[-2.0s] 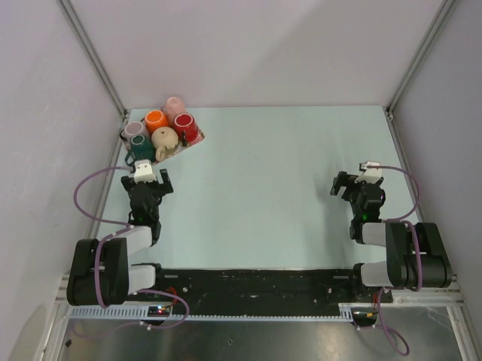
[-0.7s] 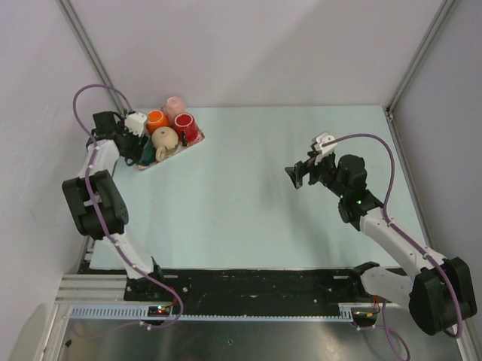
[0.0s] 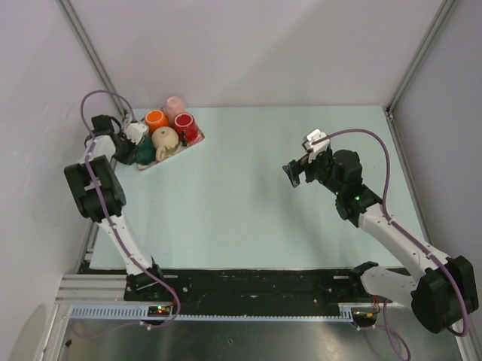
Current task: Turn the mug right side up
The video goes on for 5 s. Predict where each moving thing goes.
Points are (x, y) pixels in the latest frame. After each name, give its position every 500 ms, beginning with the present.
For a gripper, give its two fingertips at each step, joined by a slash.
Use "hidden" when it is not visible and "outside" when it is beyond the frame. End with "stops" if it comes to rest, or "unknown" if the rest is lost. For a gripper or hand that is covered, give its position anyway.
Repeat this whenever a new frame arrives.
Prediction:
dark green mug: (143, 151) (143, 151) (133, 132) (196, 113) (230, 119) (296, 142) (395, 204) (393, 214) stops
robot's left gripper: (129, 158)/(132, 160) (128, 160)/(130, 161) (122, 147)/(124, 147) (187, 128)/(190, 128) (216, 135)/(218, 136) (185, 135)/(208, 139) (161, 140)/(187, 146) (156, 139)/(182, 146) (139, 141)/(161, 147) (151, 149)/(163, 153) (158, 152)/(159, 152)
robot's right gripper: (283, 166)/(305, 150) (279, 167)/(301, 150) (250, 157)/(272, 145) (219, 134)/(232, 134) (222, 121)/(224, 122) (292, 135)/(294, 136) (389, 195)/(391, 196) (382, 207)/(386, 211) (377, 184)/(402, 199) (363, 170)/(391, 181) (358, 169)/(388, 179)

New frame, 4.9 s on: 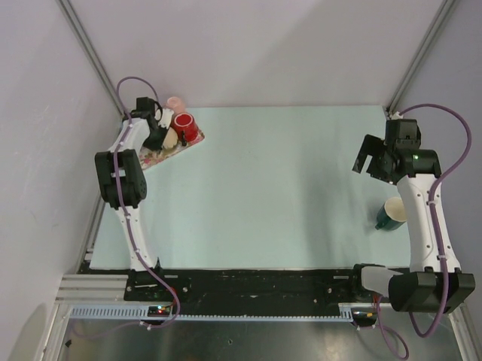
round beige mug: (165, 140) (162, 136) (192, 118) (217, 116) (229, 123) (276, 123) (328, 126) (353, 136) (355, 133) stops
robot's left gripper: (158, 152)/(159, 152) (155, 153)/(157, 153) (184, 136)/(185, 136) (211, 136)/(212, 136) (220, 142)/(221, 142) (211, 137)/(227, 141) (170, 143)/(194, 149) (165, 149)/(189, 156) (166, 133)/(188, 139) (173, 133)/(183, 137) (179, 136)/(180, 136)
robot's right gripper: (359, 169)/(388, 179) (299, 158)/(324, 161) (222, 146)/(236, 148) (216, 131)/(223, 134) (226, 126)/(237, 124) (240, 123)/(240, 123) (323, 118)/(324, 119) (341, 133)/(342, 133) (343, 122)/(363, 128) (344, 107)/(369, 111) (333, 113)/(360, 116)

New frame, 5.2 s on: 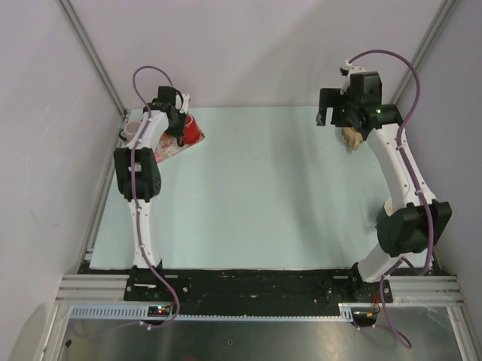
red mug: (188, 129) (194, 123) (213, 113) (249, 134) (289, 164) (283, 218) (279, 226) stops
mauve mug: (136, 135) (136, 135) hidden hidden (136, 135) (136, 135) (136, 135) (136, 135) (136, 135) (139, 140) (145, 149)
robot's left gripper: (181, 137)/(181, 137) (187, 133)/(187, 133) (207, 124)/(207, 124) (212, 128)/(215, 128) (166, 136)/(190, 137) (151, 136)/(176, 140) (121, 139)/(146, 144) (104, 117)/(129, 124) (103, 115)/(127, 121) (110, 126)/(132, 133) (126, 139)/(147, 148)
robot's right gripper: (318, 119)/(345, 119) (245, 146)/(265, 145) (221, 116)/(232, 123) (223, 111)/(223, 111) (278, 160)/(278, 160) (270, 231)/(270, 231) (259, 234)/(279, 226) (245, 221)/(269, 209) (238, 216)/(261, 203) (240, 213)/(264, 199) (241, 213)/(264, 198)

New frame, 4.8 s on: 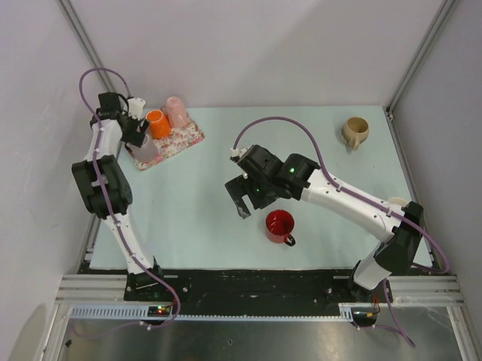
mauve mug: (144, 148) (146, 150) (146, 150) (150, 150) (159, 146) (159, 146) (158, 145) (159, 145) (167, 141) (169, 139) (170, 138)
robot's left gripper: (121, 135)/(141, 144) (113, 130)/(135, 140) (111, 141)/(124, 153) (126, 138)/(134, 150) (142, 148)/(148, 160) (145, 148)/(152, 159) (126, 126)/(139, 141) (140, 137)/(147, 149) (152, 150)/(153, 152) (151, 141)/(157, 149) (156, 141)/(158, 145)
robot's right gripper: (241, 213)/(264, 198) (240, 215)/(263, 200) (239, 220)/(262, 205) (239, 221)/(262, 206) (241, 222)/(264, 207) (243, 224)/(266, 208) (248, 229)/(271, 214) stops

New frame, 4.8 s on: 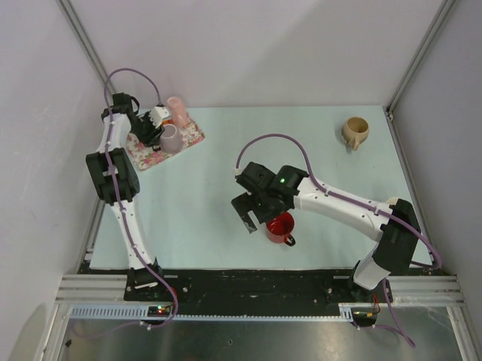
mauve mug: (169, 139) (170, 136) (182, 122) (214, 105) (229, 115) (215, 164) (211, 218) (211, 230) stops
robot's left gripper: (155, 136)/(160, 144) (158, 142)/(158, 142) (159, 129)/(159, 129) (203, 119)/(203, 119) (205, 125)/(218, 134) (141, 135)/(164, 139) (109, 144)/(134, 147) (113, 133)/(135, 142) (131, 113)/(152, 120) (140, 113)/(159, 112) (146, 121)/(161, 120)
robot's right gripper: (251, 229)/(274, 215) (251, 226)/(275, 212) (243, 172)/(268, 168) (217, 118)/(233, 118) (221, 115)/(221, 115) (218, 171)/(219, 171) (205, 241)/(205, 240) (212, 244)/(214, 236) (205, 243)/(211, 223) (211, 215)/(223, 196) (227, 215)/(240, 196)

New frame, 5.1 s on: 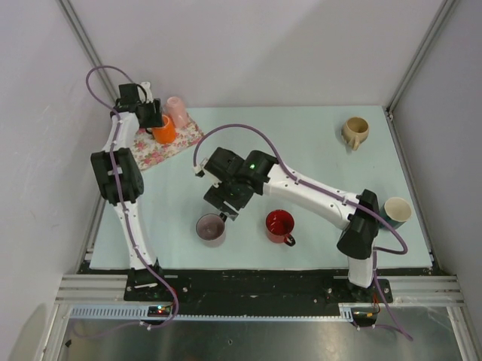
orange mug: (163, 129) (169, 135) (169, 135) (173, 137) (176, 137) (176, 137) (178, 136) (180, 135) (181, 132) stops
robot's left gripper: (150, 125)/(164, 124) (146, 124)/(167, 125) (121, 100)/(142, 104) (139, 114)/(157, 124) (143, 123)/(158, 135) (149, 114)/(158, 131) (165, 126)/(167, 141) (165, 135)/(166, 144) (161, 126)/(167, 135) (169, 137)/(172, 142) (167, 135)/(167, 135)
robot's right gripper: (231, 214)/(243, 196) (235, 215)/(248, 197) (234, 216)/(247, 198) (237, 218)/(251, 200) (241, 222)/(254, 204) (241, 225)/(253, 207) (243, 226)/(256, 208) (244, 227)/(257, 209) (245, 227)/(257, 210) (245, 228)/(257, 211) (242, 224)/(255, 207)

